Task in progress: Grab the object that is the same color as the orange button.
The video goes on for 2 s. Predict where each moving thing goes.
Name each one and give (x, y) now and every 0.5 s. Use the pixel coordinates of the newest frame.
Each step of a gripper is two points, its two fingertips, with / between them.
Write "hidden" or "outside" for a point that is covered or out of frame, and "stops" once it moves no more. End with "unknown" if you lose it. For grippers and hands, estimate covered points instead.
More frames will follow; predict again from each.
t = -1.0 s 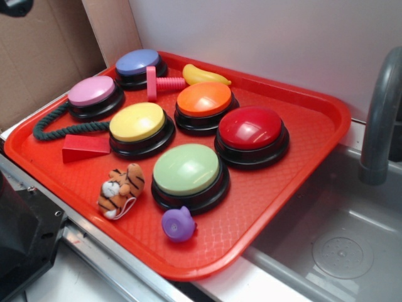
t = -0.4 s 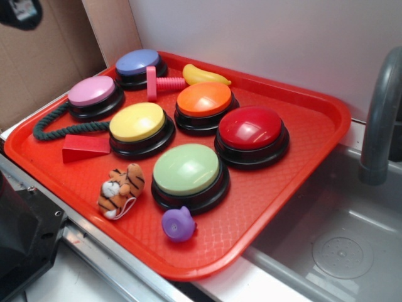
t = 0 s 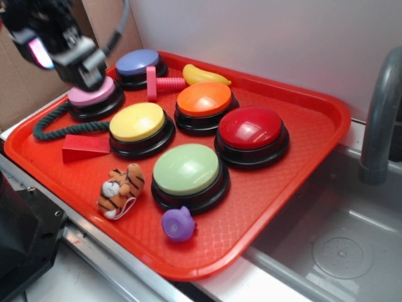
robot's right gripper: (56, 61)/(90, 76) (88, 130)/(122, 149) (101, 167)/(135, 192) (107, 184)/(138, 207) (109, 189)/(130, 203)

